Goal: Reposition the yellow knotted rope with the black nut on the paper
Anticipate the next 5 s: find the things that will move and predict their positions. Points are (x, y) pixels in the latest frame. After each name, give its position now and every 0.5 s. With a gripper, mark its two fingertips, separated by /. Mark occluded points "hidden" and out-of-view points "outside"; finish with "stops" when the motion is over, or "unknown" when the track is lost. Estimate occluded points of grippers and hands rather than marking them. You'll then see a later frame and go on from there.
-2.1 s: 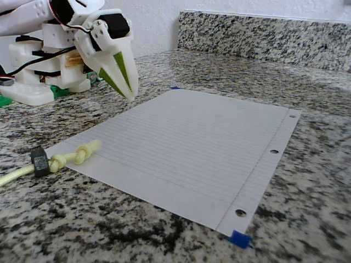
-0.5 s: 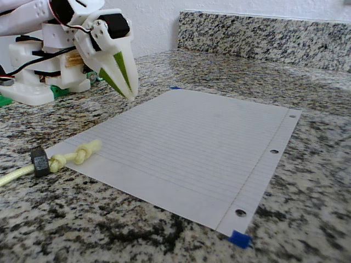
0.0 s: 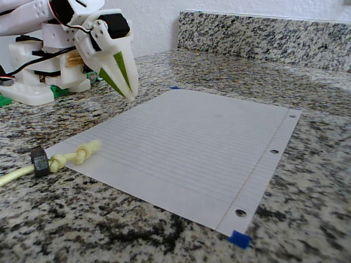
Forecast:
white gripper with green fingers: (129, 101)/(133, 100) (131, 101)/(134, 100) (130, 81)/(135, 79) (129, 62)/(135, 59) (125, 62)/(131, 59) (116, 89)/(122, 87) (108, 117)/(113, 116) (99, 129)/(106, 131) (90, 140)/(99, 146) (82, 152)/(92, 161) (81, 157)/(91, 165)

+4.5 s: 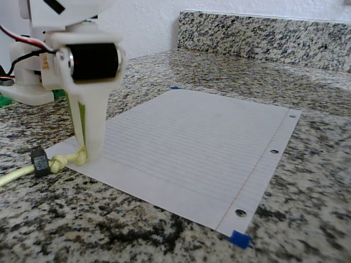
yellow knotted rope with black nut: (48, 163) (48, 163) (48, 163) (48, 160) (57, 146) (72, 124) (91, 117) (112, 119) (131, 122) (147, 125) (162, 128)
white gripper with green fingers: (82, 152)/(92, 161) (81, 157)/(91, 165) (81, 163)/(91, 169) (80, 156)/(90, 161) outside outside outside outside (167, 59)/(181, 47) (173, 63)/(189, 46) (179, 67)/(198, 44)

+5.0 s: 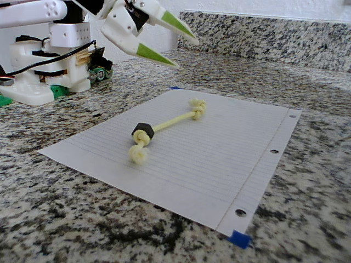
yellow knotted rope with black nut: (162, 128) (162, 128) (162, 128) (162, 128) (162, 128) (162, 128) (162, 128) (162, 128) (144, 107) (126, 85) (125, 77)
white gripper with green fingers: (179, 67)/(198, 44) (163, 80)/(189, 64) (146, 92)/(180, 83) (132, 109)/(172, 105) (120, 134)/(165, 131) (121, 146)/(159, 143) (124, 154)/(154, 151) (127, 163)/(148, 159) outside outside outside

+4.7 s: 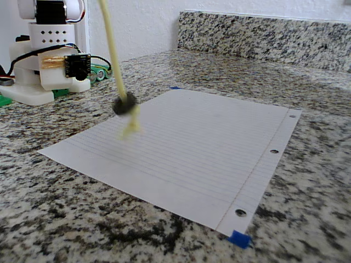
yellow knotted rope with black nut: (119, 77) (129, 78) (139, 79) (150, 79) (147, 86) (144, 93) (141, 100) (144, 111) (146, 120) stops
white gripper with green fingers: outside outside outside outside outside outside (173, 34)/(179, 30) (178, 43)/(182, 35) (172, 57)/(174, 47) (121, 89)/(125, 85) (101, 107)/(107, 105)

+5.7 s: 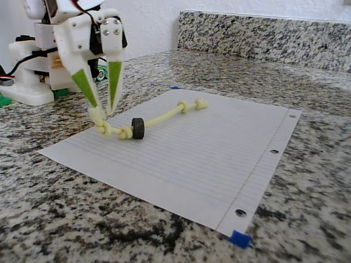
white gripper with green fingers: (103, 118)/(111, 115) (102, 117)/(108, 114) (101, 112)/(106, 110) (101, 101)/(106, 99) (114, 92)/(118, 91) (126, 90)/(129, 89) (124, 96)/(128, 95) (123, 102)/(126, 101) (122, 105)/(125, 104) stops

